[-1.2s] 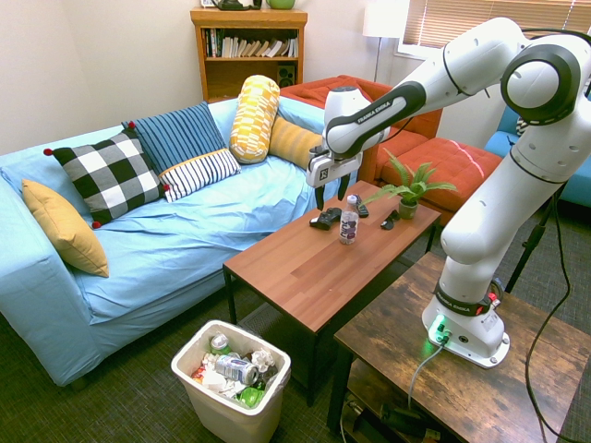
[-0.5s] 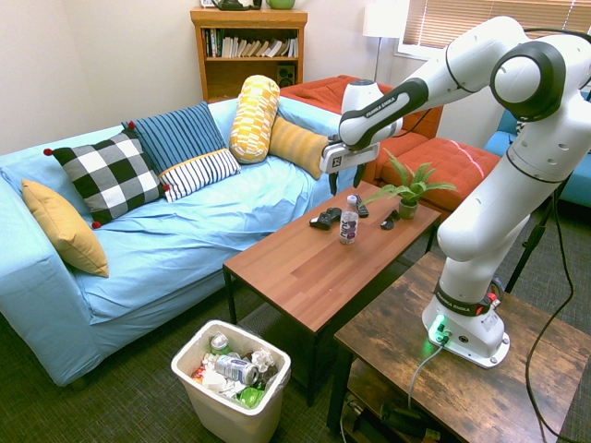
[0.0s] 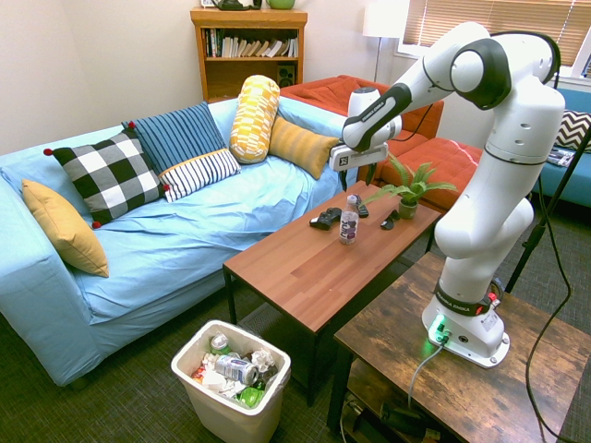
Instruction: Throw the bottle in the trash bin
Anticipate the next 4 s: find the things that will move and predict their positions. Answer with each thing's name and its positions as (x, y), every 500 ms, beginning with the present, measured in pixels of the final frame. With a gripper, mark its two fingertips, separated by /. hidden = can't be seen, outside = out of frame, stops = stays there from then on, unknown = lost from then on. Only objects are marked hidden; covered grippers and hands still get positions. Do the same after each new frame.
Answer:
clear plastic water bottle: (349, 221) (349, 221) (349, 221) (350, 221) (349, 219) (335, 203) (272, 209) (237, 268) (230, 317)
robot gripper: (344, 190)/(367, 184) (342, 203)/(363, 198) (343, 210)/(364, 206) (345, 209)/(361, 205) (346, 205)/(357, 202) (332, 188)/(343, 185) (268, 195)/(280, 190) (231, 259)/(243, 249) (220, 312)/(233, 302)

